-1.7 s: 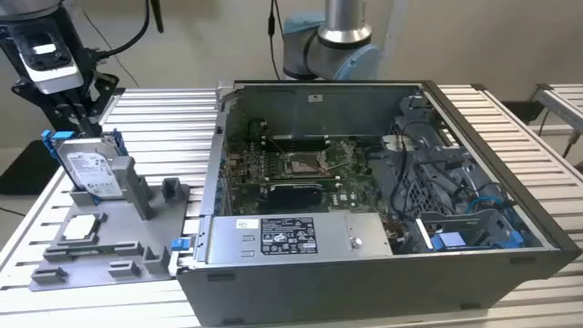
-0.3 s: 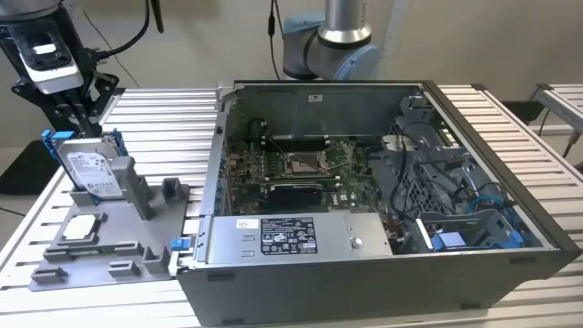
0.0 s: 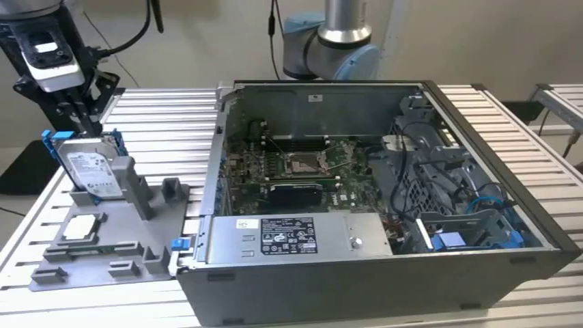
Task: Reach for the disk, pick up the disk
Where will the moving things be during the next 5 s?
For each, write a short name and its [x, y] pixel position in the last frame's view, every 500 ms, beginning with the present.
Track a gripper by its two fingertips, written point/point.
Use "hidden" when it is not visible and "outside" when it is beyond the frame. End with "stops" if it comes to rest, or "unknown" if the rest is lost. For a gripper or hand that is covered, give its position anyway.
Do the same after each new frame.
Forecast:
gripper: [98, 139]/[98, 139] [99, 134]/[99, 134] [91, 132]/[91, 132] [81, 131]/[81, 131] [74, 130]/[74, 130] [69, 131]/[69, 131] [64, 132]/[64, 132] stops

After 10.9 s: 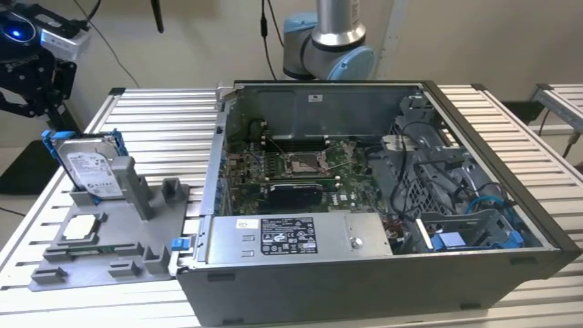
gripper: [62, 137]/[62, 137] [62, 137]/[62, 137] [62, 138]/[62, 138] [62, 138]/[62, 138] [62, 138]/[62, 138] [62, 138]/[62, 138] [63, 138]/[63, 138] [63, 138]/[63, 138] [63, 138]/[63, 138] [63, 139]/[63, 139] [71, 116]/[46, 150]

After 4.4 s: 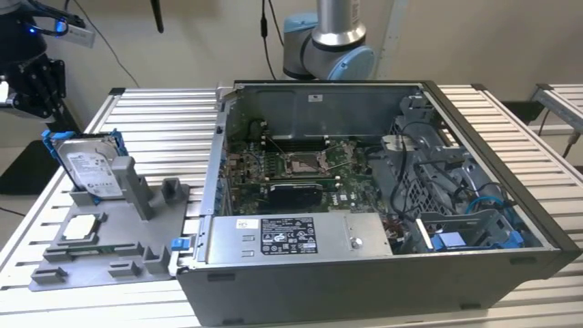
gripper: [63, 138]/[63, 138] [71, 116]/[46, 150] [71, 116]/[46, 151] [73, 118]/[48, 152] [74, 121]/[50, 155] [76, 125]/[52, 159] [78, 129]/[55, 163] [81, 133]/[58, 167] [83, 137]/[61, 171] [86, 141]/[65, 175] [88, 144]/[67, 179]

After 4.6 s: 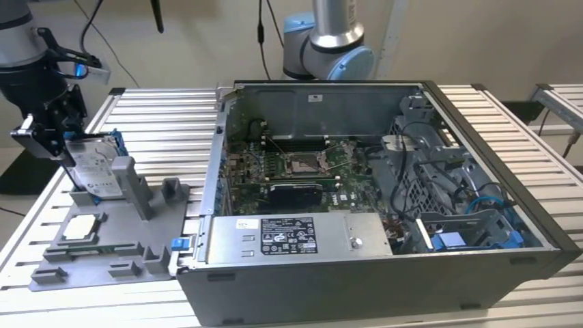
gripper: [86, 142]/[65, 176] [88, 145]/[67, 179] [88, 146]/[68, 181] [89, 147]/[69, 182] [90, 148]/[70, 182] [91, 148]/[72, 183] [91, 148]/[72, 183] [91, 149]/[73, 184] [91, 149]/[73, 184] [89, 160]/[79, 178] [86, 171]/[86, 171]

